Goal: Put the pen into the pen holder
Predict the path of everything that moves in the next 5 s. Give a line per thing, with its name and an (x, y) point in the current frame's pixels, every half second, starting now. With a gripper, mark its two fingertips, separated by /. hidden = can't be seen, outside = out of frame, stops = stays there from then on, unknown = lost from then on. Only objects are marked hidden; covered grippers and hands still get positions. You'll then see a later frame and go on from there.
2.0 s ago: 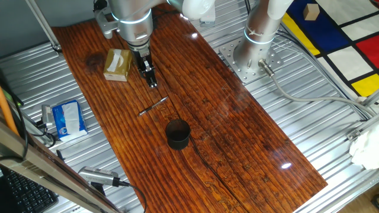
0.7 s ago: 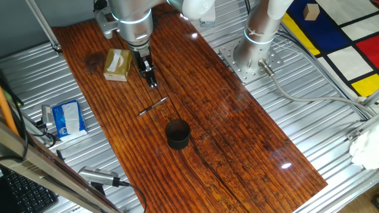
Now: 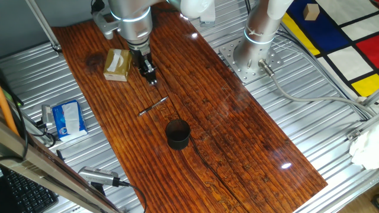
gripper: (151, 84)/(141, 71) (148, 80)/(145, 77) (146, 78)/(146, 78) (146, 79)/(146, 79) (147, 79)/(147, 79) (147, 79)/(147, 79) (148, 89)/(147, 87) (154, 98)/(146, 89) (156, 102)/(147, 93) (159, 106)/(150, 97) (159, 106)/(152, 99)

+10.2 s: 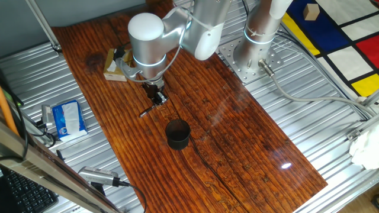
black and silver pen: (153, 107) (152, 106) (151, 104) (149, 102) (150, 100) (151, 98) (152, 97) stops
gripper: (156, 105)/(155, 104) (156, 103)/(155, 102) (153, 101)/(152, 100) (152, 99)/(151, 98) (153, 97)/(152, 96) (154, 95)/(153, 94) stops

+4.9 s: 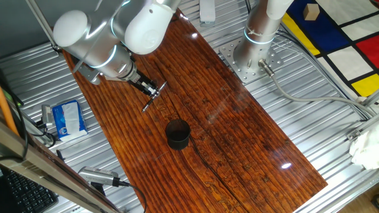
black and silver pen: (155, 97) (155, 97) (156, 97) (159, 97) (164, 98) (169, 100) (174, 104) (180, 111) (184, 116) (185, 118) (185, 120)
gripper: (157, 94)/(156, 93) (157, 94)/(156, 93) (157, 94)/(156, 93) (160, 91)/(158, 90) (163, 91)/(162, 90) (170, 94)/(169, 94) (177, 101)/(176, 100) (185, 107)/(183, 106) (188, 113)/(186, 111) (187, 115)/(186, 114) (188, 116)/(186, 115)

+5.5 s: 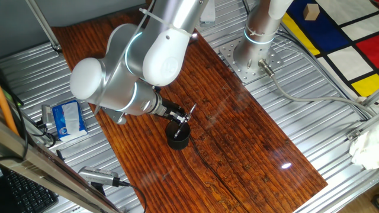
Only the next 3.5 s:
black and silver pen: (185, 121) (185, 121) (185, 121) (183, 128) stops

